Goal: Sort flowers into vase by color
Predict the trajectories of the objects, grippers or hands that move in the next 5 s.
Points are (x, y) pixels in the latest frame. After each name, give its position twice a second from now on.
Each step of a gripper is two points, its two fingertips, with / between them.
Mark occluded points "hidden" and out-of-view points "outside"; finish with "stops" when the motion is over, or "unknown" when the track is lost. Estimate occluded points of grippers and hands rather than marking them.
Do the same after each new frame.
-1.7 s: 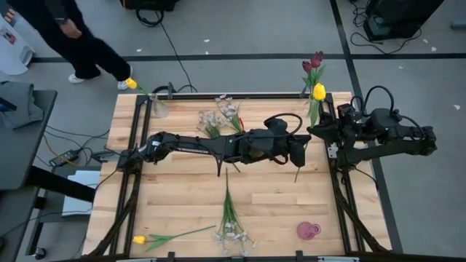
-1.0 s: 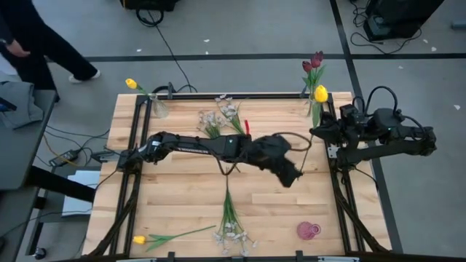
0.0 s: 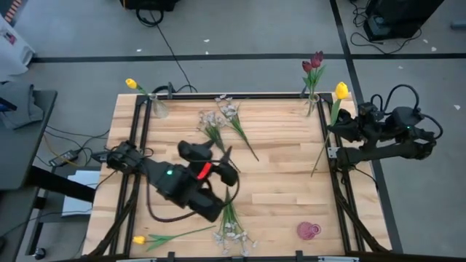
yellow tulip: (331, 124) (326, 123) (320, 120) (304, 116) (267, 119) (248, 127) (232, 136) (225, 153) stops
robot's left gripper: (216, 137)/(231, 145) (257, 159)/(265, 168) (278, 154)/(279, 165) (233, 140)/(233, 149) (218, 146)/(218, 151) (225, 150)/(224, 155) (230, 156)/(228, 161) (233, 167)/(231, 173) (231, 167)/(229, 172) (230, 170)/(230, 170) (229, 170)/(229, 170)
robot's right gripper: (328, 129)/(327, 128) (322, 128)/(321, 128) (316, 124)/(315, 123) (301, 120)/(300, 119) (264, 122)/(264, 122) (245, 130)/(245, 129) (231, 139)/(231, 138) (223, 158)/(223, 157) (223, 162)/(223, 162) stops

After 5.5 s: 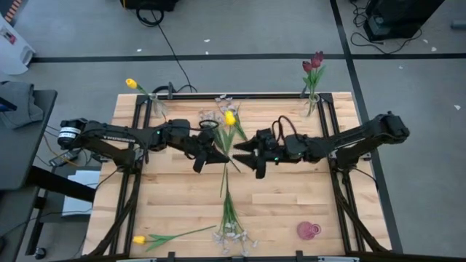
yellow tulip: (227, 146) (202, 102) (178, 71) (159, 59) (149, 54) (149, 58) (150, 63) stops
robot's left gripper: (229, 161)/(229, 161) (217, 111)/(217, 111) (184, 74)/(184, 74) (161, 63)/(161, 63) (151, 58)/(151, 58) (153, 66)/(153, 66) (152, 67)/(152, 67) (151, 66)/(151, 66) (152, 67)/(152, 67) stops
robot's right gripper: (232, 156)/(233, 146) (265, 135)/(267, 123) (274, 129)/(277, 118) (273, 117)/(278, 109) (274, 111)/(280, 104) (274, 111)/(280, 104) (274, 111)/(280, 104) (275, 109)/(281, 103) (275, 109)/(281, 102) (278, 106)/(284, 100) (285, 103)/(291, 96)

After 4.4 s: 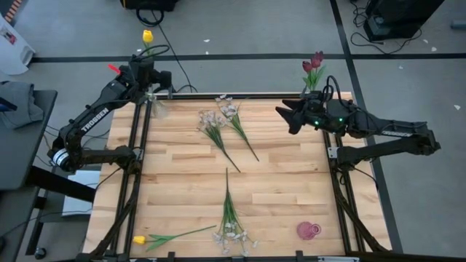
yellow tulip: (150, 65) (150, 66) (151, 68) (151, 74) (152, 80) (152, 84) stops
robot's left gripper: (152, 69)/(152, 69) (151, 70)/(152, 70) (151, 70)/(152, 70) (150, 70)/(153, 70) (149, 70)/(154, 70) (148, 69)/(155, 70) (141, 50)/(157, 51) (179, 36)/(183, 40) (229, 84)/(232, 94) (236, 140)/(241, 152) (206, 177)/(208, 191)
robot's right gripper: (276, 107)/(283, 101) (285, 103)/(291, 96) (287, 101)/(293, 95) (290, 99)/(297, 93) (298, 95)/(304, 89) (298, 96)/(304, 90) (298, 95)/(305, 89) (297, 96)/(303, 90) (292, 109)/(295, 101) (291, 117)/(294, 110) (284, 123)/(288, 117)

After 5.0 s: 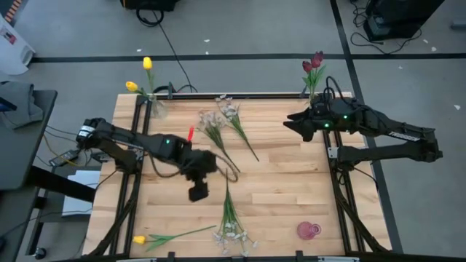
yellow tulip: (167, 237) (167, 237) (167, 237) (167, 237) (167, 237) (167, 237) (167, 237) (168, 236) (172, 227) (186, 200) (201, 184)
robot's left gripper: (206, 177)/(208, 191) (188, 208)/(189, 224) (187, 226)/(188, 242) (184, 230)/(185, 246) (184, 228)/(186, 243) (187, 231)/(188, 243) (189, 229)/(190, 240) (189, 229)/(190, 230) (194, 220)/(194, 220) (203, 194)/(203, 194) (218, 173)/(218, 173)
robot's right gripper: (284, 123)/(288, 117) (281, 126)/(285, 120) (282, 126)/(286, 119) (285, 126)/(288, 119) (291, 124)/(293, 116) (293, 123)/(295, 116) (293, 123)/(295, 116) (293, 123)/(295, 116) (296, 120)/(298, 113) (296, 122)/(298, 114) (296, 126)/(299, 118)

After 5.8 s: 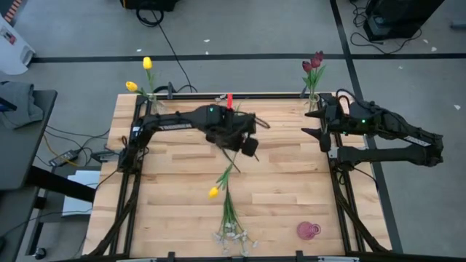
yellow tulip: (229, 168) (253, 150) (273, 142) (293, 135) (295, 133) (297, 132) (299, 131) (299, 124) (301, 123) (302, 124) (313, 117)
robot's left gripper: (238, 147)/(238, 147) (257, 130)/(257, 130) (280, 111)/(280, 111) (289, 106)/(289, 106) (290, 102)/(290, 102) (291, 103)/(291, 103) (293, 111)/(293, 111) (295, 113)/(295, 113) (292, 106)/(293, 105) (288, 76)/(289, 72) (275, 95)/(279, 97)
robot's right gripper: (301, 129)/(305, 115) (306, 128)/(310, 113) (304, 129)/(306, 113) (300, 127)/(303, 110) (296, 127)/(300, 112) (294, 125)/(299, 112) (295, 121)/(298, 113) (296, 119)/(298, 115) (297, 117)/(297, 116) (297, 118)/(297, 117) (305, 115)/(306, 114)

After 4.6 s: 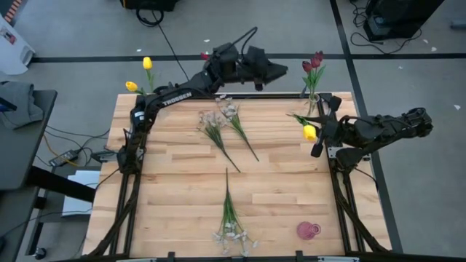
yellow tulip: (302, 124) (315, 115) (309, 108) (297, 114) (292, 118) (291, 118) (290, 117) (288, 117) (285, 116) (279, 108) (274, 100)
robot's left gripper: (285, 72)/(287, 68) (270, 103)/(274, 107) (275, 116)/(276, 124) (286, 118)/(289, 126) (287, 118)/(290, 125) (282, 117)/(285, 124) (285, 114)/(288, 122) (287, 113)/(290, 120) (284, 117)/(287, 124) (285, 118)/(287, 122) (285, 116)/(285, 116)
robot's right gripper: (298, 118)/(298, 118) (308, 113)/(308, 113) (303, 111)/(303, 110) (291, 119)/(291, 118) (288, 121)/(288, 121) (288, 121)/(288, 121) (286, 123)/(286, 123) (282, 125)/(282, 125) stops

